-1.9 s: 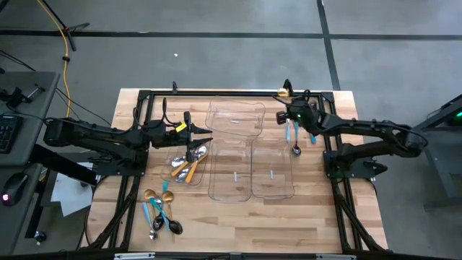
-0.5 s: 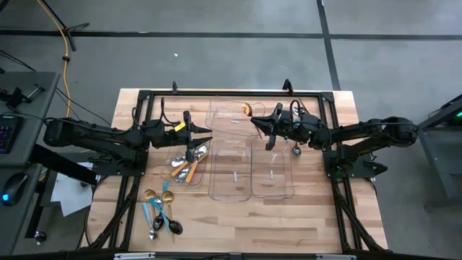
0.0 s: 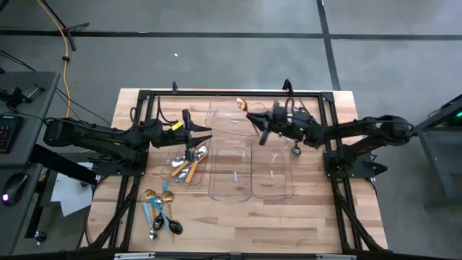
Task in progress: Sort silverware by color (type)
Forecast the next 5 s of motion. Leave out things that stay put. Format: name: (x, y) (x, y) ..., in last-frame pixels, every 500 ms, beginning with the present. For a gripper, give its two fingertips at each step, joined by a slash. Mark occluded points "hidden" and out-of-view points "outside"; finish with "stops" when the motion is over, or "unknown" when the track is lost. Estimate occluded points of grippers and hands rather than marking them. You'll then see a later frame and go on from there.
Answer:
gold spoon: (249, 116) (234, 113) (241, 116) (241, 120) (242, 123) (242, 123) (240, 128) (238, 131) stops
robot's left gripper: (212, 130)/(213, 135) (205, 132)/(205, 138) (193, 138)/(193, 145) (194, 139)/(193, 145) (194, 139)/(193, 145) (194, 139)/(194, 145) (195, 139)/(194, 146) (196, 140)/(195, 147) (197, 134)/(198, 140) stops
robot's right gripper: (246, 115)/(247, 115) (231, 110)/(231, 110) (236, 113)/(236, 113) (236, 118)/(237, 118) (237, 122)/(237, 122) (235, 121)/(236, 120) (235, 121)/(236, 119) (241, 115)/(242, 112) (254, 116)/(256, 112) (254, 121)/(255, 117) (254, 120)/(255, 116)

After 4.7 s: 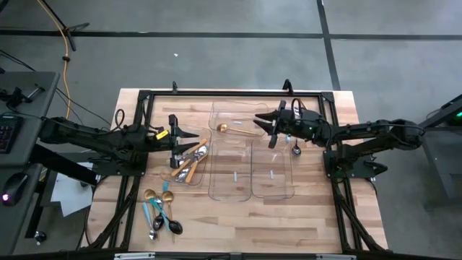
gold spoon: (170, 214) (170, 214) (170, 214) hidden hidden hidden hidden hidden hidden (184, 208) (184, 209)
black spoon with teal handle: (167, 217) (167, 217) (167, 217) (167, 217) (167, 217) (167, 216) (168, 216) (168, 215) (173, 210) (179, 204) (178, 205)
robot's left gripper: (199, 137)/(200, 142) (199, 137)/(200, 142) (196, 174)/(193, 180) (176, 213)/(173, 218) (172, 207)/(168, 210) (172, 206)/(167, 208) (171, 207)/(168, 209) (172, 207)/(172, 207) (184, 201)/(184, 201) stops

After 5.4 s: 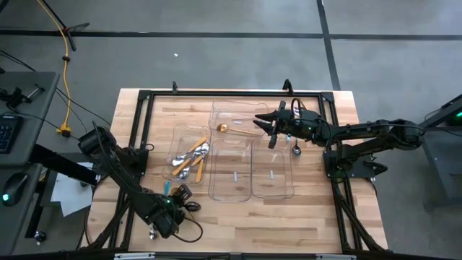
gold spoon: (185, 208) (192, 205) (195, 203) (199, 199) (197, 202) (195, 209) (196, 212) (199, 208) (202, 205) (206, 186) (212, 147)
black spoon with teal handle: (178, 204) (182, 201) (183, 199) (186, 197) (184, 200) (183, 204) (183, 205) (185, 203) (187, 201) stops
robot's left gripper: (184, 202)/(184, 202) (189, 197)/(189, 197) (192, 193)/(192, 193) (195, 190)/(195, 190) (193, 196)/(193, 196) (191, 200)/(191, 200) (194, 207)/(194, 207) (196, 186)/(196, 186) (197, 185)/(197, 185) (201, 180)/(201, 180) (211, 130)/(211, 130)

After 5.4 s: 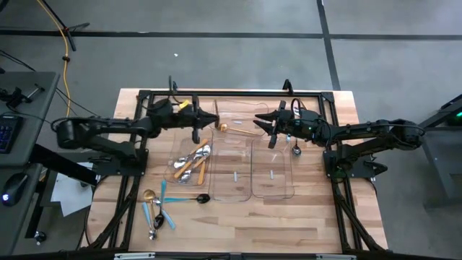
gold spoon: (217, 116) (218, 117) (219, 118) (221, 120) (221, 120) (233, 117) (242, 116) (243, 108) (240, 111) (238, 113) (238, 114)
robot's left gripper: (219, 118)/(219, 118) (224, 123)/(224, 123) (223, 124)/(223, 124) (223, 124)/(223, 124) (223, 124)/(223, 124) (220, 121)/(220, 126) (209, 121)/(208, 128) (202, 116)/(203, 123) (195, 116)/(195, 123) (190, 117)/(189, 125) (191, 118)/(190, 125)
robot's right gripper: (254, 120)/(255, 116) (247, 121)/(248, 117) (227, 119)/(229, 111) (219, 120)/(221, 112) (220, 118)/(221, 117) (232, 115)/(232, 114) (240, 113)/(240, 113) (240, 105)/(240, 105) (237, 107)/(238, 107) (238, 114)/(238, 114) (238, 114)/(238, 114)

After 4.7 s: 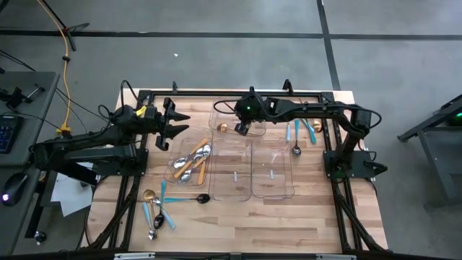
gold spoon: (238, 114) (238, 114) (238, 114) (239, 115) (241, 117) (242, 118) (242, 122) stops
robot's right gripper: (238, 114)/(238, 114) (238, 114)/(238, 114) (237, 114)/(238, 114) (238, 117)/(238, 117) (241, 119)/(241, 118) (242, 117)/(242, 117) (240, 121)/(241, 121) (239, 121)/(239, 120) (239, 121)/(239, 120) (238, 123)/(240, 120) (237, 125)/(240, 119)

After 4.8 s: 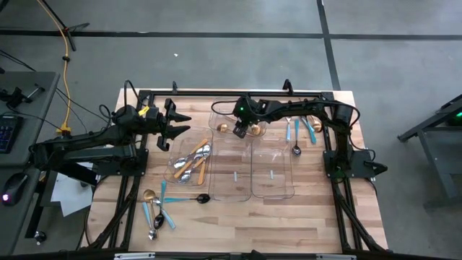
robot's left gripper: (192, 118)/(191, 126) (192, 119)/(191, 126) (192, 119)/(191, 127) (196, 118)/(195, 125) (200, 119)/(200, 126) stops
robot's right gripper: (237, 125)/(240, 119) (239, 124)/(243, 117) (249, 125)/(253, 117) (251, 127)/(252, 118) (249, 128)/(250, 119) (249, 125)/(251, 116) (292, 93)/(302, 91) (306, 102)/(314, 102) (313, 112)/(321, 112) (311, 116)/(319, 117) (310, 118)/(317, 118)

